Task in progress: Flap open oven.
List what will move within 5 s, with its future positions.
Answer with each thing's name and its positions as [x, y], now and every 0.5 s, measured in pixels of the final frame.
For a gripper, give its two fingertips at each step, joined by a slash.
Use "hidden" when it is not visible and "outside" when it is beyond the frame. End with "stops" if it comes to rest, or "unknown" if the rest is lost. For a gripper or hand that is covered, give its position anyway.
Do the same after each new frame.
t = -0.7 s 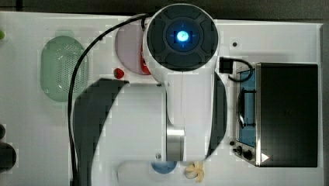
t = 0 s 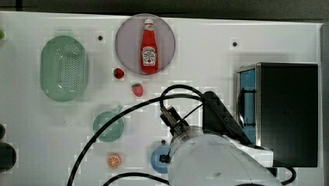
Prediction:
blue oven door with black handle: [247, 107] [247, 107] [247, 107] [247, 107] [247, 107] [247, 107] [247, 107] [245, 107] [243, 107] [225, 107] [224, 107]
gripper: [194, 148]/[174, 119] [189, 136]/[182, 126] [205, 126]/[197, 116] [234, 121]/[226, 115] [256, 114]/[247, 112] [256, 118]/[248, 116] [254, 113]/[245, 112] [250, 111]/[242, 110] [236, 108]/[227, 109] [219, 105]/[212, 106] [206, 109]/[200, 110]

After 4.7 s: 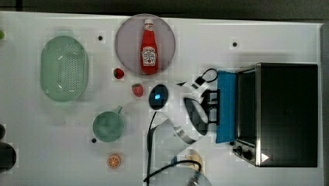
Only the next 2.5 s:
blue oven door with black handle: [225, 107] [223, 106] [220, 106] stops
gripper: [213, 106]/[206, 107] [202, 112]/[196, 113] [199, 112]/[194, 112] [193, 104]/[187, 100] [198, 95]/[192, 86] [206, 111]/[199, 100]

